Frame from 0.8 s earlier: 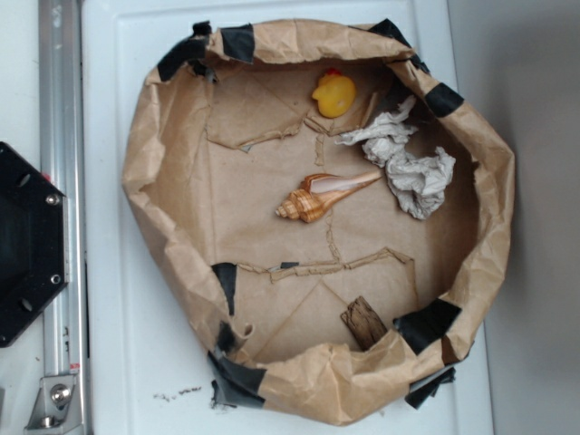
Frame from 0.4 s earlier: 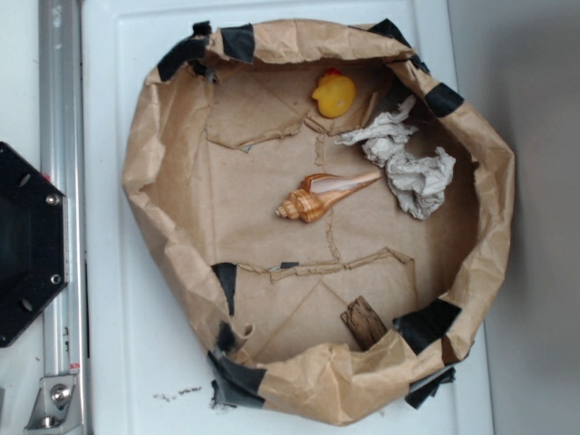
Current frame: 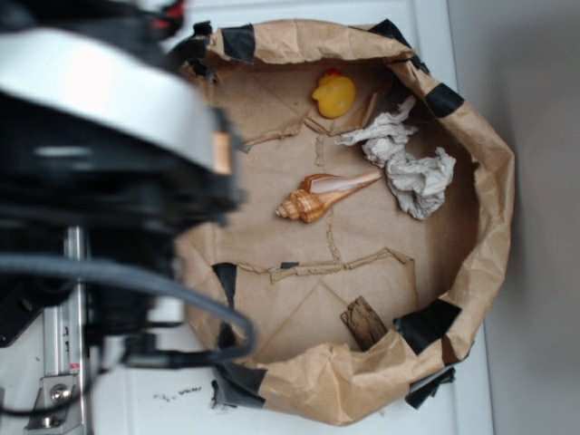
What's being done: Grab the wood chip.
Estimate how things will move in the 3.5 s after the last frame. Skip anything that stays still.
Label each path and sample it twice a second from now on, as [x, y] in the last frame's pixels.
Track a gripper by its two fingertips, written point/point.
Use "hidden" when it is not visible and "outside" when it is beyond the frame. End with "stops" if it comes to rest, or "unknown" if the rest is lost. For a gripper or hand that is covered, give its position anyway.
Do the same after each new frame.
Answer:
black robot gripper: [163, 285]/[172, 118] [276, 270]/[335, 148] [295, 281]/[385, 181] [299, 287]/[388, 201] [309, 319]/[389, 243] [320, 352]/[390, 286] [352, 355]/[405, 304] [370, 350]/[406, 308]

